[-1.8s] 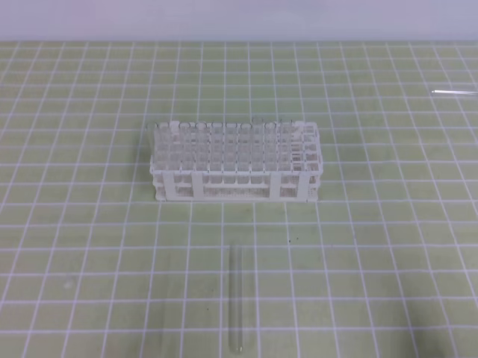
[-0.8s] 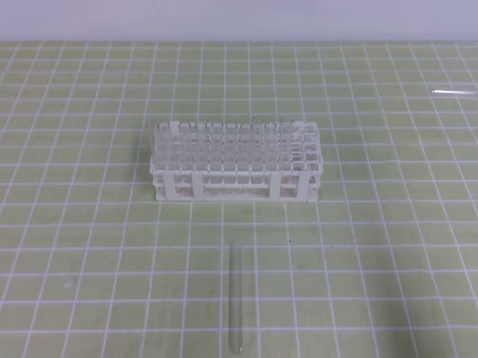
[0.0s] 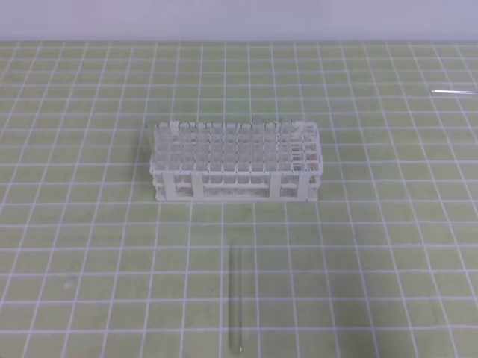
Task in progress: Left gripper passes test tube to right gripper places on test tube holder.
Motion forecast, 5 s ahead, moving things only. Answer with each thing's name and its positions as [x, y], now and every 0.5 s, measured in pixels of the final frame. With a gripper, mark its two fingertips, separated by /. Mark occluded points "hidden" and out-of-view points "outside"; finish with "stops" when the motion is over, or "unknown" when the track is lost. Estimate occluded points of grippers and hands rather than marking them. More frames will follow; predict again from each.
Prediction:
clear glass test tube: [235, 298] [235, 298] [235, 298] [235, 298] [235, 298] [235, 298] [235, 297] [233, 297] [233, 284] [226, 232] [165, 164]
left gripper: outside outside [240, 282]/[253, 284] [231, 290]/[257, 292] [218, 303]/[262, 306] [220, 316]/[259, 319] [220, 316]/[250, 320] [220, 317]/[236, 322] [220, 307]/[234, 311] [214, 249]/[228, 253] [157, 175]/[173, 179]

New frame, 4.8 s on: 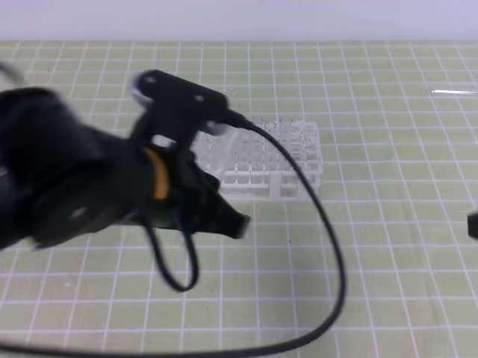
clear glass test tube: [214, 177] [108, 149] [109, 141] [141, 142] [155, 143] [156, 140] [156, 138] [157, 137] [157, 136] stops
left gripper: [203, 181]/[217, 183] [103, 167]/[123, 174] [114, 157]/[132, 162] [143, 156]/[160, 161] [154, 155]/[170, 161] [154, 152]/[171, 159] [154, 151]/[171, 158] [153, 150]/[171, 158] [153, 149]/[170, 157] [151, 146]/[174, 159] [147, 141]/[183, 163]
right gripper: [469, 227]/[471, 216] [388, 142]/[391, 130] [267, 51]/[275, 43] [220, 78]/[231, 68] [173, 87]/[212, 62] [141, 98]/[191, 66] [117, 95]/[168, 64] [116, 99]/[163, 71] [121, 97]/[158, 75] [127, 89]/[152, 74] [129, 85]/[150, 73]

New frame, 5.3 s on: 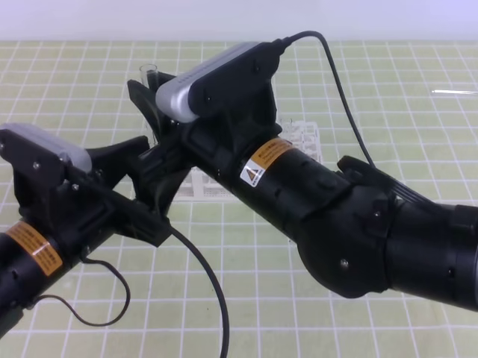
clear glass test tube: [159, 132] [192, 108] [211, 103] [212, 105] [273, 85] [309, 71] [332, 67] [354, 63] [347, 64] [336, 65] [315, 81]
left gripper: [144, 139]/[188, 166] [107, 140]/[136, 156] outside [3, 278]/[21, 290] [10, 285]/[28, 298] stops
right gripper: [130, 84]/[149, 73] [160, 56]/[180, 46] [176, 51]/[197, 41] [179, 54]/[198, 43] [250, 34]/[270, 27] [292, 20]/[312, 14] [317, 18]/[337, 12] [341, 16]/[361, 11] [337, 16]/[357, 11] [328, 17]/[347, 12] [305, 37]/[322, 32]

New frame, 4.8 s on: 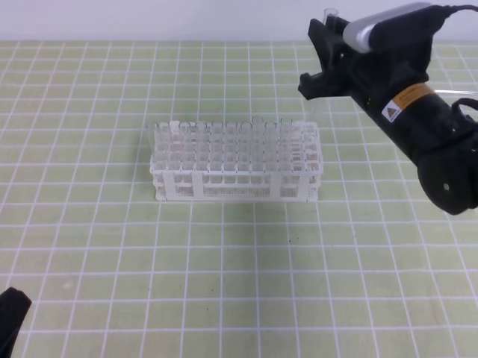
clear glass test tube: [321, 68] [306, 101] [300, 112] [298, 114] [299, 117] [302, 123] [301, 129] [300, 134] stops
right gripper: [312, 22]/[330, 17] [295, 59]/[311, 54] [288, 71]/[303, 67] [285, 75]/[300, 69] [286, 77]/[301, 72] [290, 84]/[305, 78] [290, 90]/[304, 85] [289, 95]/[303, 89] [287, 98]/[301, 92] stops

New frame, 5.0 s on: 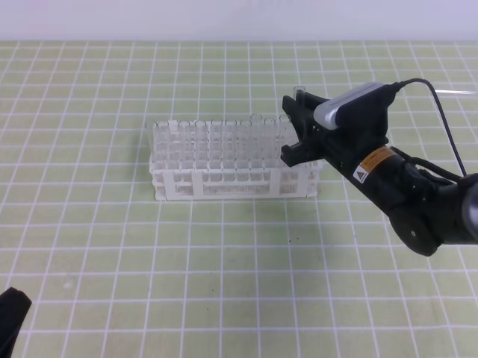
clear glass test tube: [297, 136] [298, 137] [298, 137] [299, 137] [300, 137] [301, 137] [302, 136] [301, 139] [299, 145] [297, 151] [297, 151]
right gripper: [285, 98]/[299, 92] [286, 100]/[300, 94] [285, 100]/[300, 94] [287, 99]/[302, 94] [289, 99]/[304, 94] [289, 104]/[306, 98] [288, 109]/[309, 101] [288, 102]/[312, 94] [288, 89]/[315, 78] [288, 75]/[318, 63] [320, 42]/[344, 31]

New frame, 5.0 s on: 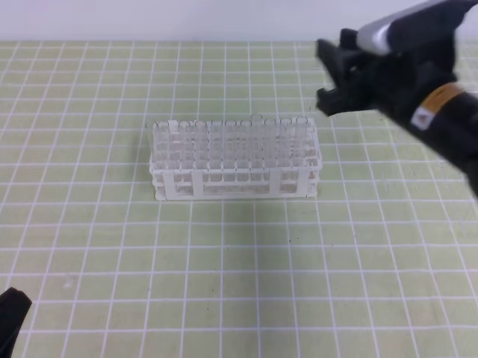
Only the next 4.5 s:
right gripper: [320, 42]/[344, 31] [442, 54]/[456, 40] outside outside outside outside outside outside outside outside

